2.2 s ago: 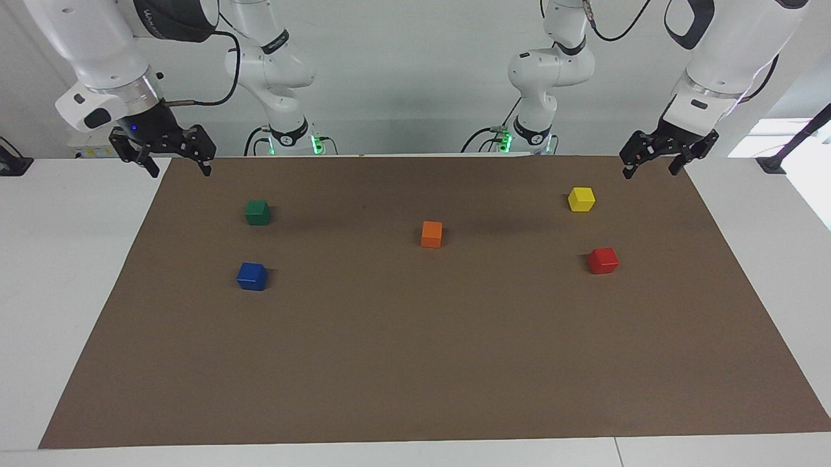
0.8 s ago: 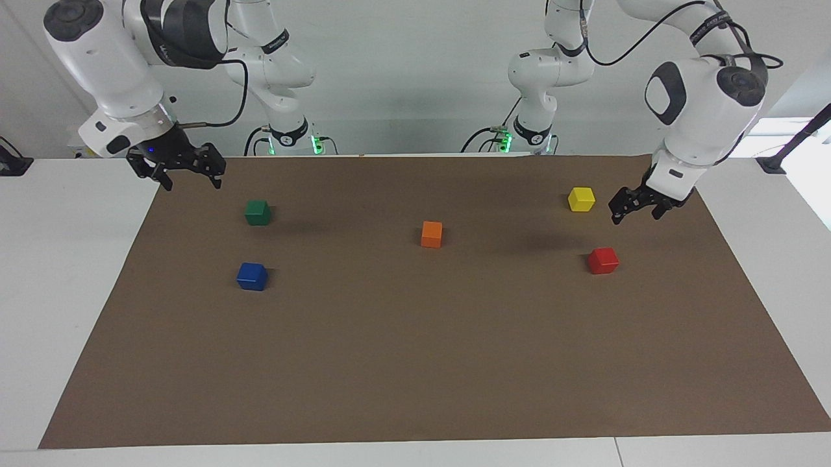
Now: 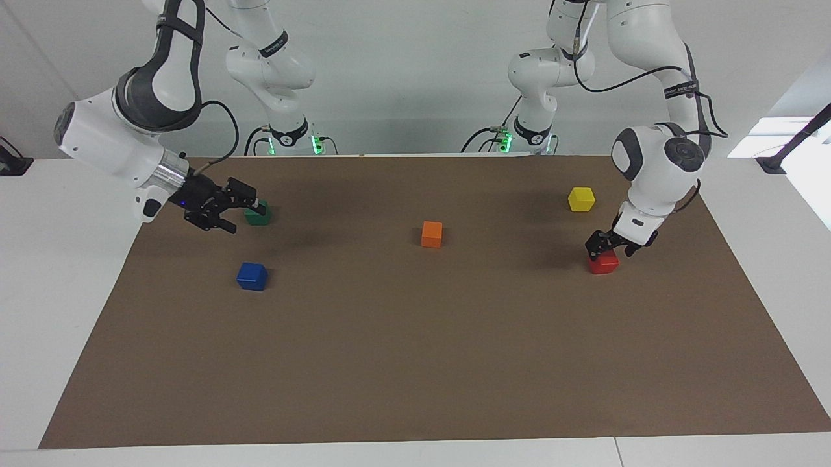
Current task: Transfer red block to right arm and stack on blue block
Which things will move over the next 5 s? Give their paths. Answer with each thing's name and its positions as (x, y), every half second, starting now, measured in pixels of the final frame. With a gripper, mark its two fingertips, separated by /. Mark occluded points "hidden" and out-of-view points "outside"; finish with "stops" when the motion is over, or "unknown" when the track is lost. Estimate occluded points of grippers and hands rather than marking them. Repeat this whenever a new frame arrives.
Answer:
red block: (602, 261) (604, 261) (604, 257) (582, 219) (524, 169) (475, 171) (444, 176) (432, 178) (432, 178) (432, 179) (425, 178)
robot's left gripper: (593, 260)/(626, 255) (589, 266)/(621, 261) (593, 264)/(612, 261) (571, 228)/(587, 219) (520, 179)/(527, 165) (473, 190)/(470, 171) (444, 190)/(439, 171) (435, 196)/(427, 176) (436, 194)/(427, 175) (437, 194)/(428, 173) (479, 208)/(461, 178)
robot's right gripper: (235, 229)/(263, 213) (281, 221)/(296, 200) (309, 216)/(316, 191) (349, 220)/(344, 196) (388, 204)/(373, 182) (418, 189)/(396, 170) (430, 191)/(406, 178) (443, 183)/(418, 170) (443, 186)/(428, 177) stops

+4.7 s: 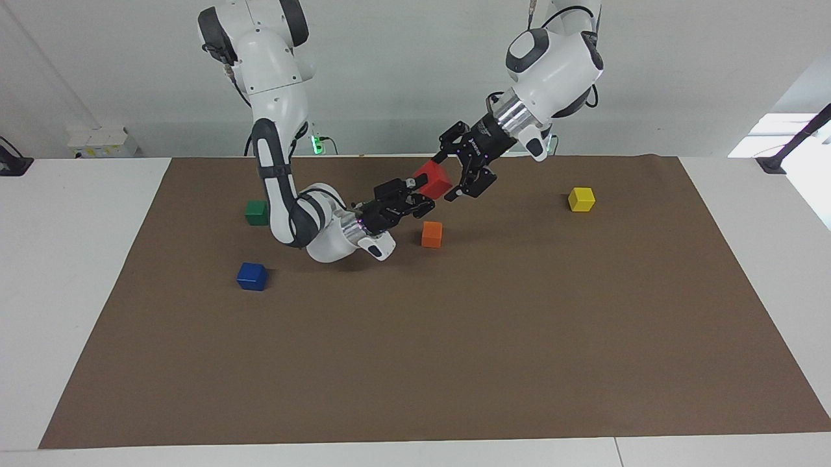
red block: (432, 180) (420, 177) (368, 173) (312, 181) (255, 210) (238, 237) (242, 257) (244, 270) stops
robot's left gripper: (447, 198)/(432, 167) (508, 217)/(491, 189) (583, 227)/(576, 202) (612, 222)/(623, 201) (633, 220)/(666, 206) (632, 203)/(672, 198) (626, 202)/(667, 197) stops
robot's right gripper: (443, 187)/(427, 178) (431, 185)/(421, 172) (375, 181)/(377, 164) (306, 190)/(321, 176) (244, 214)/(267, 208) (227, 247)/(252, 246) (233, 269)/(257, 267) (232, 275)/(256, 275) (234, 275)/(257, 275) (224, 271)/(262, 272) (208, 248)/(249, 250)

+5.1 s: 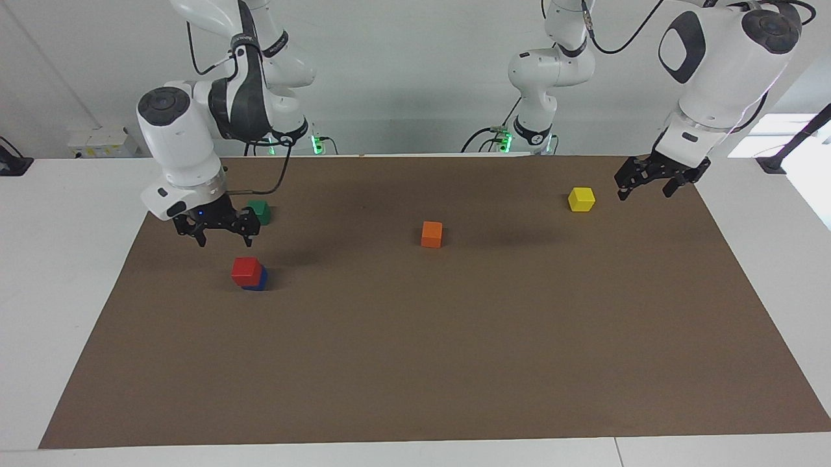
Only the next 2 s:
robot's right gripper: (204, 243)/(247, 243) (189, 195)/(236, 192) (170, 174)/(217, 172) (160, 183)/(209, 181) (159, 184)/(208, 183)

